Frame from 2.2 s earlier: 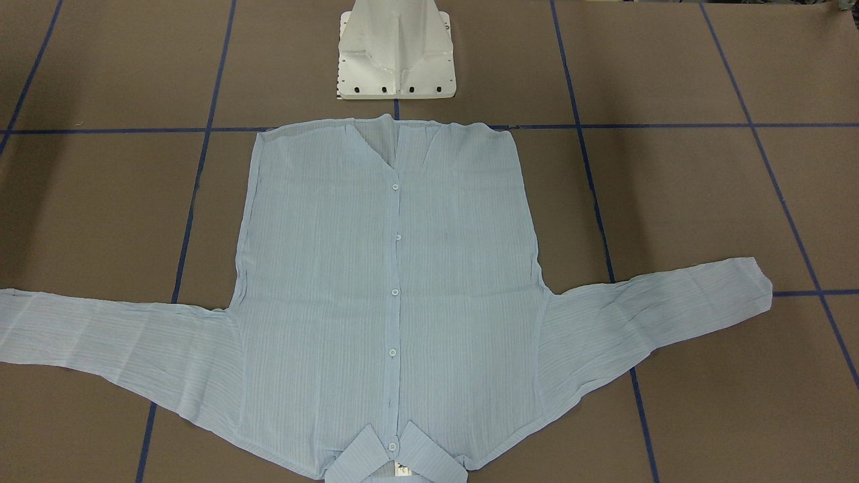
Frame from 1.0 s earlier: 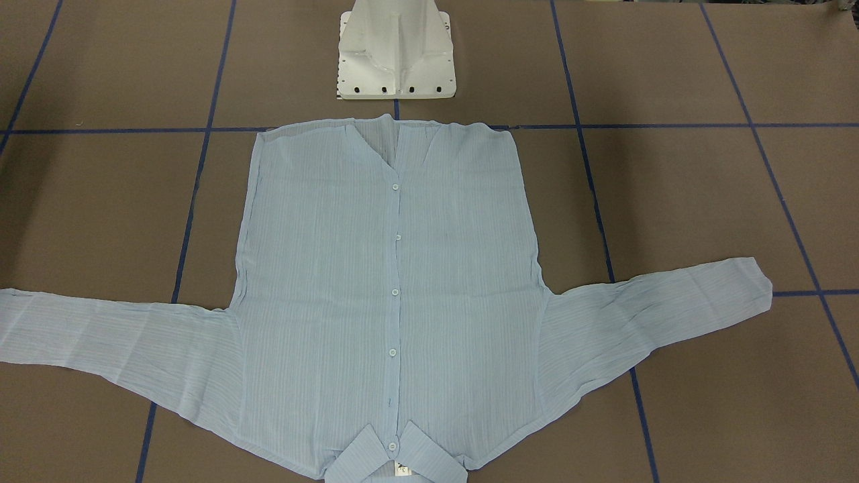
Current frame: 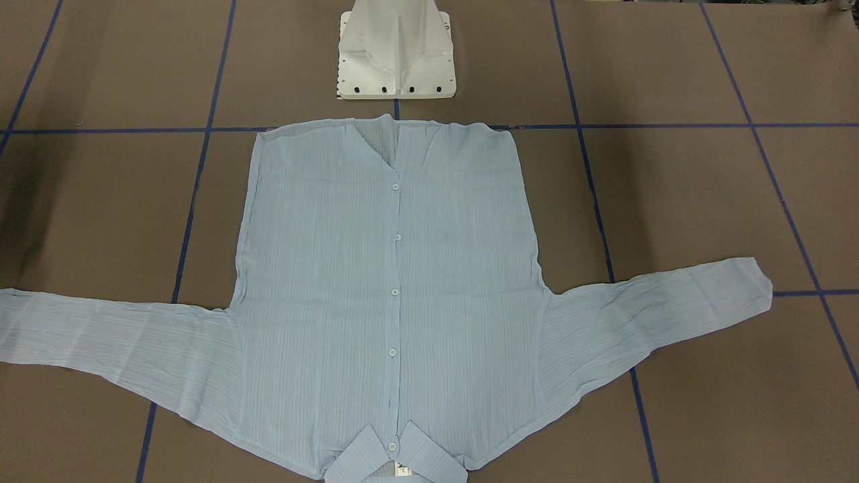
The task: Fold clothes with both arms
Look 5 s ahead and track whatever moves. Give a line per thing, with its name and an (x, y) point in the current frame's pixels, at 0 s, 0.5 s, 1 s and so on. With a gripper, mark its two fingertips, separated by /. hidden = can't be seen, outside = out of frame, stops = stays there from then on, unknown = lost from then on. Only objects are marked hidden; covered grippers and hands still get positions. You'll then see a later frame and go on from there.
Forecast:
light blue button-up shirt: (387, 306) (387, 306) (386, 306) (385, 306) (384, 306) (385, 306) (390, 305) (409, 302) (422, 299) stops
robot's right gripper: outside (3, 304)/outside (7, 304)/outside (4, 304)/outside outside outside (79, 328)/(78, 329) (257, 307)/(256, 308) (382, 282)/(380, 283) (445, 296)/(444, 297) (488, 296)/(471, 302)

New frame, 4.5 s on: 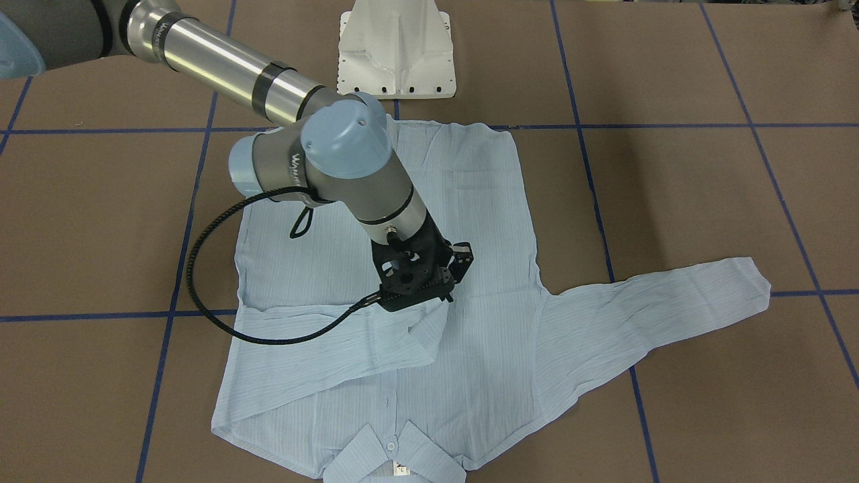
robot's left gripper: outside outside outside outside/(858, 225) (848, 244)/(803, 242) (807, 274)/(762, 270) (786, 287)/(747, 282) (781, 288)/(752, 285) (776, 288)/(755, 287) (766, 290)/(759, 289) (756, 291)/(756, 291)
robot's right gripper: (449, 298)/(448, 299) (493, 294)/(474, 300) (524, 271)/(475, 289) (453, 262)/(399, 275) (341, 255)/(283, 264) (285, 244)/(224, 256) (279, 243)/(219, 254) (279, 242)/(218, 254) (278, 243)/(218, 254) (276, 244)/(216, 255) (256, 249)/(194, 260)

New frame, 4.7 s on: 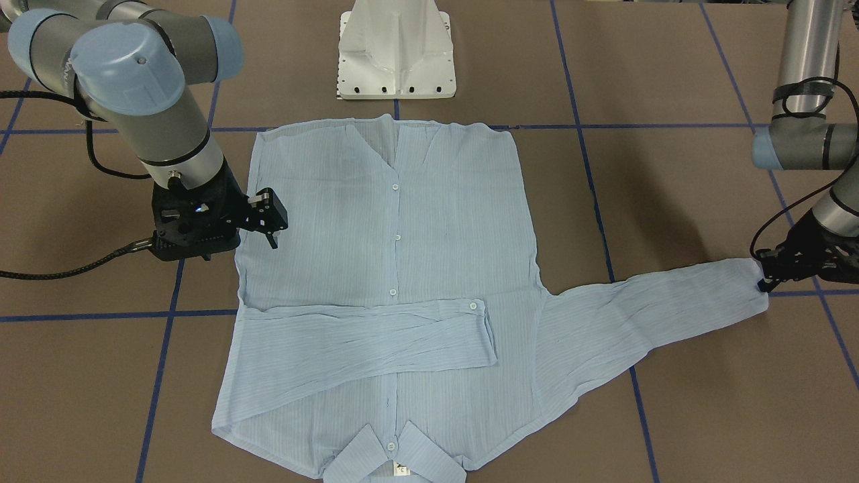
light blue button-up shirt: (423, 299) (418, 299) (413, 299) (405, 298) (394, 296) stops
robot's left gripper: (761, 289)/(761, 289) (751, 296)/(750, 296) (705, 306)/(705, 306) (578, 268)/(577, 268) (475, 268)/(475, 268) (416, 288)/(415, 288) (348, 300)/(348, 300) (325, 305)/(325, 305) (311, 305)/(310, 305) (325, 300)/(287, 300) (428, 293)/(379, 293)
robot's right gripper: (274, 245)/(213, 256) (237, 249)/(175, 261) (168, 237)/(106, 249) (130, 234)/(67, 243) (120, 236)/(57, 243) (117, 236)/(55, 242) (117, 237)/(54, 243) (118, 237)/(56, 244) (122, 240)/(59, 247) (129, 241)/(67, 251) (176, 220)/(118, 229)

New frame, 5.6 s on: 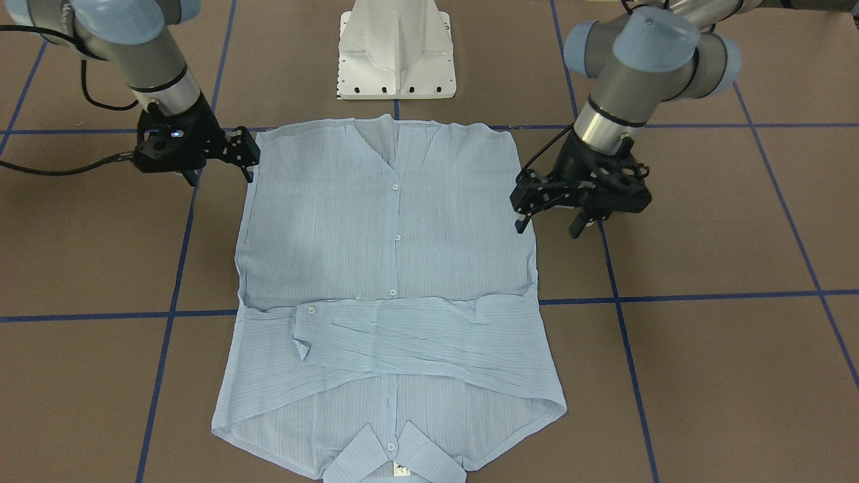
robot's left gripper: (590, 219)/(540, 213) (628, 179)/(577, 169) (624, 178)/(574, 168) (624, 180)/(573, 170) (623, 180)/(572, 170) (620, 181)/(569, 171) (618, 183)/(567, 172) (619, 185)/(568, 176) (617, 189)/(567, 180) (552, 160)/(509, 158) (512, 141)/(478, 143)
robot's right gripper: (260, 174)/(210, 176) (270, 150)/(226, 152) (277, 142)/(237, 143) (280, 136)/(247, 137) (276, 137)/(253, 137) (271, 141)/(250, 141) (268, 144)/(249, 144) (262, 144)/(258, 144) stops

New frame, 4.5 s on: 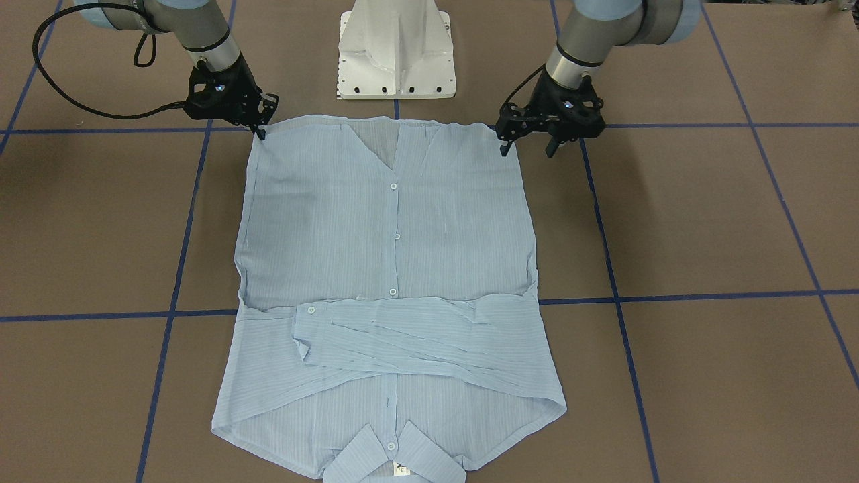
light blue button-up shirt: (389, 295) (389, 295) (389, 295) (389, 295) (389, 295) (388, 295) (388, 295) (388, 297) (388, 300) (388, 304) (388, 324)
robot's left gripper: (546, 157)/(504, 155) (511, 141)/(478, 143) (513, 142)/(484, 144) (516, 141)/(490, 144) (514, 141)/(491, 144) (503, 142)/(499, 142) (503, 132)/(503, 132) (512, 134)/(512, 134) (512, 134)/(512, 134) (519, 144)/(519, 144) (546, 181)/(546, 181)
robot's right gripper: (262, 138)/(262, 138) (261, 139)/(261, 139) (260, 138)/(260, 138) (259, 139)/(259, 139) (258, 140)/(258, 140) (256, 142)/(256, 142) (252, 145)/(252, 145) (241, 148)/(241, 148) (232, 151)/(232, 151) (229, 162)/(229, 162) (222, 207)/(222, 207)

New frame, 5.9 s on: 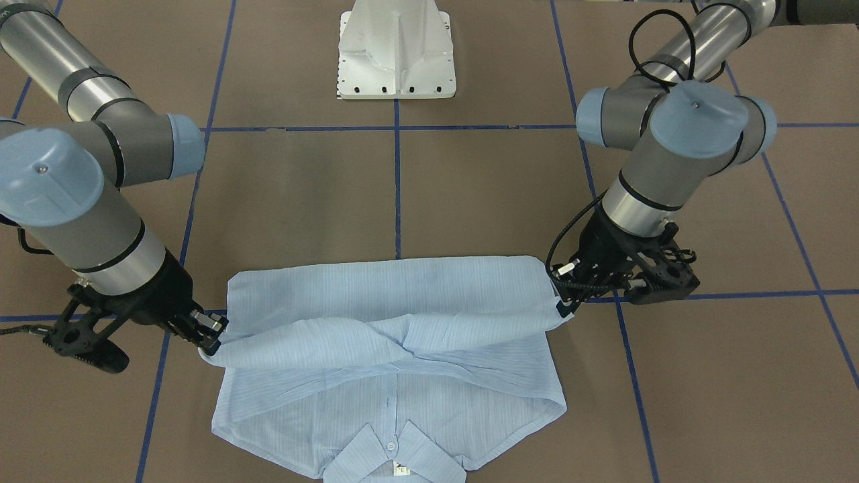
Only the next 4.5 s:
robot's left gripper: (563, 313)/(562, 313) (561, 364)/(561, 364) (556, 380)/(556, 380) (575, 383)/(571, 384) (652, 360)/(610, 368) (656, 342)/(610, 349) (655, 338)/(608, 345) stops
robot's right gripper: (215, 348)/(215, 348) (208, 372)/(208, 372) (211, 380)/(211, 380) (219, 383)/(216, 383) (230, 360)/(190, 356) (253, 298)/(206, 297) (265, 283)/(223, 283) (247, 291)/(222, 291) (251, 288)/(228, 288) (241, 286)/(241, 286)

